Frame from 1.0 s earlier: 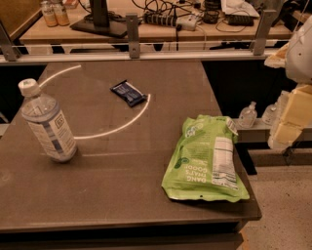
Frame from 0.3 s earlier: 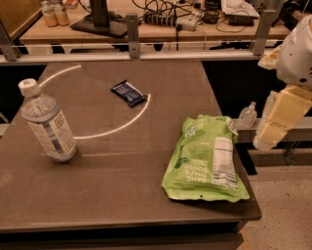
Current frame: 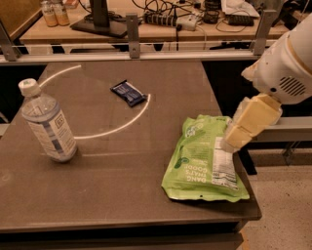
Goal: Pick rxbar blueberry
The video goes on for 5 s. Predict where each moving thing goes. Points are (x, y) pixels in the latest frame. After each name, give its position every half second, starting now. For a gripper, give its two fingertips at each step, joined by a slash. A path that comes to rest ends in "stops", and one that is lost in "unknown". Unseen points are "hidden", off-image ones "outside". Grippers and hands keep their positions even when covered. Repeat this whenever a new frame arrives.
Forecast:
robot gripper: (227, 148)/(243, 73) (190, 143)/(216, 74) (184, 138)/(215, 72) (169, 129)/(205, 73) (143, 115)/(178, 71) (120, 107)/(153, 69) (113, 106)/(144, 71) (114, 105)/(142, 74) (118, 104)/(141, 78) (121, 102)/(140, 81) (125, 98)/(137, 85)

